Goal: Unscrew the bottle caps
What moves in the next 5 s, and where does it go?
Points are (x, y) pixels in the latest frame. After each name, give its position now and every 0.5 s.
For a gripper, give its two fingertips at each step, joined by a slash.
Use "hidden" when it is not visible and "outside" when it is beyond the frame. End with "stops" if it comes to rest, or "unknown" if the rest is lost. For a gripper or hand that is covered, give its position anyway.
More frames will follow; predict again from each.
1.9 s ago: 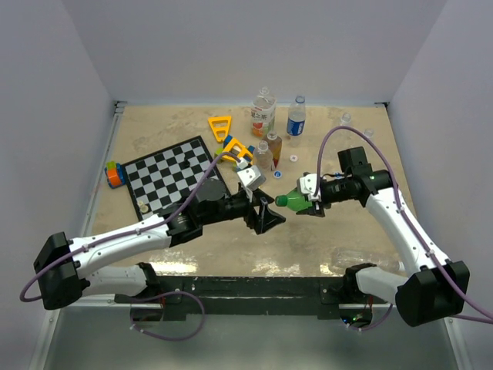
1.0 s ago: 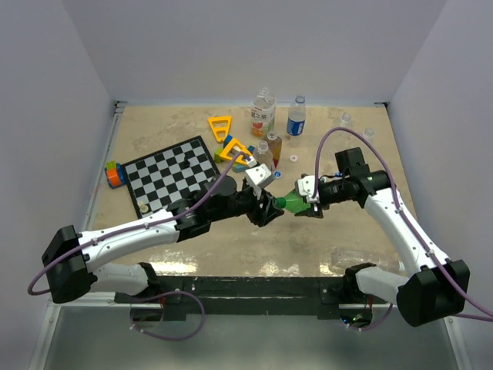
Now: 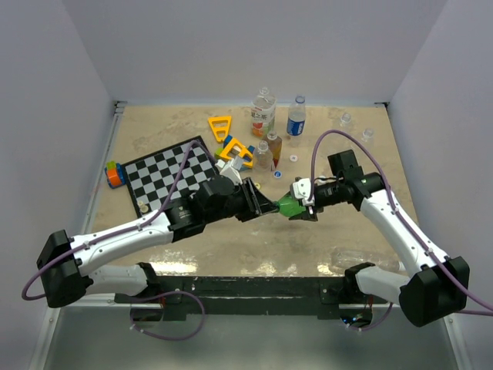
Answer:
robot's left gripper: (271, 209)/(277, 207) (248, 212)/(264, 219) (235, 206)/(246, 234) (259, 209)/(262, 235) (271, 208)/(273, 226) (274, 208)/(276, 221) (270, 211)/(273, 216) (266, 211)/(272, 211) (242, 205)/(261, 207) (238, 210)/(251, 236) (253, 205)/(259, 234)

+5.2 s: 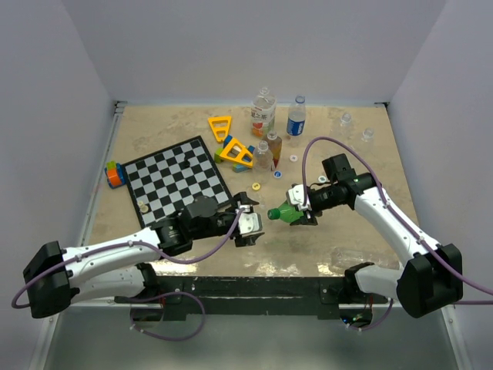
robot's left gripper: (259, 204)/(264, 232) (269, 207)/(273, 226) (272, 210)/(274, 218) (269, 210)/(275, 214) (268, 211)/(275, 212) (251, 204)/(271, 216) (249, 203)/(259, 233) (265, 204)/(269, 232) (274, 205)/(276, 220) (272, 209)/(276, 217) (269, 211)/(276, 212)

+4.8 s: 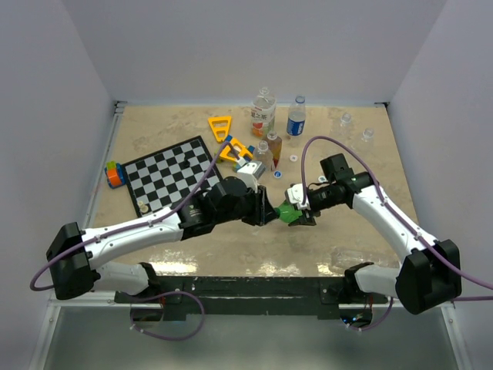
robot's left gripper: (270, 211)/(277, 213) (257, 203)/(278, 211) (239, 206)/(253, 231) (252, 205)/(257, 235) (266, 205)/(268, 232) (273, 206)/(274, 223) (274, 209)/(275, 219) (266, 212)/(272, 215) (266, 213)/(273, 212) (259, 211)/(276, 212) (238, 207)/(258, 220)

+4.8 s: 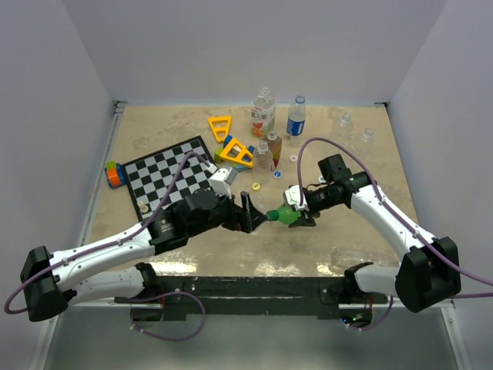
green plastic bottle: (289, 214) (289, 214) (289, 214) (289, 214) (289, 214) (289, 214) (289, 213) (290, 213) (306, 197) (336, 170) (352, 158)
green bottle cap: (271, 216) (271, 216) (271, 216) (271, 216) (273, 216) (272, 216) (274, 214) (266, 207) (259, 212) (289, 214) (318, 201)
robot's left gripper: (245, 210)/(266, 217) (237, 201)/(250, 229) (259, 206)/(260, 236) (269, 205)/(270, 226) (271, 208)/(272, 222) (271, 211)/(273, 221) (267, 212)/(274, 214) (261, 207)/(268, 206) (249, 210)/(255, 213) (286, 215)/(291, 220) (323, 197)/(329, 200)
robot's right gripper: (289, 224)/(283, 206) (289, 225)/(283, 206) (289, 225)/(283, 207) (289, 225)/(284, 207) (289, 225)/(284, 207) (289, 225)/(284, 207) (288, 224)/(283, 206) (289, 224)/(284, 206) (296, 213)/(295, 194) (333, 168)/(345, 154) (341, 161)/(357, 149)

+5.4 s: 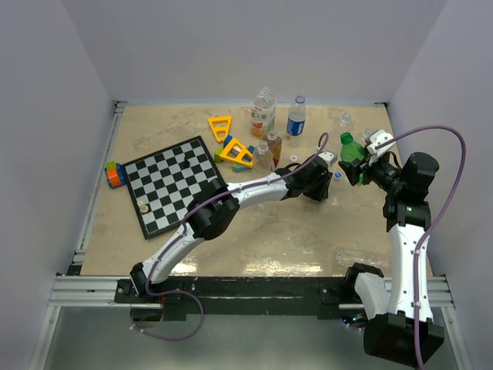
green plastic bottle: (353, 157) (353, 158) (350, 162) (326, 173) (310, 176) (307, 168) (307, 165) (305, 166) (304, 168) stops
robot's left gripper: (321, 194)/(327, 197) (316, 189)/(329, 195) (302, 214)/(313, 227) (267, 227)/(278, 245) (272, 212)/(289, 234) (291, 209)/(309, 227) (304, 182)/(328, 194) (297, 180)/(321, 190) (291, 175)/(313, 189) (295, 171)/(315, 187) (300, 175)/(315, 188)
robot's right gripper: (341, 161)/(358, 149) (341, 162)/(357, 150) (339, 165)/(354, 152) (318, 183)/(327, 167) (297, 187)/(302, 171) (296, 170)/(303, 158) (295, 170)/(301, 161) (295, 170)/(301, 161) (294, 173)/(300, 164) stops

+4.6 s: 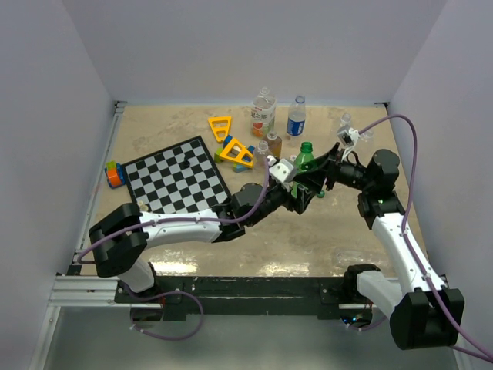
green plastic bottle: (303, 170) (303, 172) (303, 180) (301, 185) (298, 185) (303, 182) (326, 157) (314, 149) (315, 151) (316, 153) (317, 156)
robot's left gripper: (298, 174)/(316, 189) (298, 177)/(312, 190) (296, 183)/(307, 199) (292, 192)/(302, 208) (289, 190)/(300, 205) (278, 185)/(293, 208) (232, 186)/(251, 212) (217, 197)/(237, 221) stops
robot's right gripper: (294, 175)/(300, 166) (294, 177)/(301, 167) (293, 182)/(300, 171) (294, 180)/(302, 165) (295, 183)/(299, 174) (307, 174)/(312, 165) (329, 146)/(339, 138) (313, 142)/(323, 136) (312, 149)/(322, 144) (314, 149)/(325, 143) (311, 152)/(329, 144)

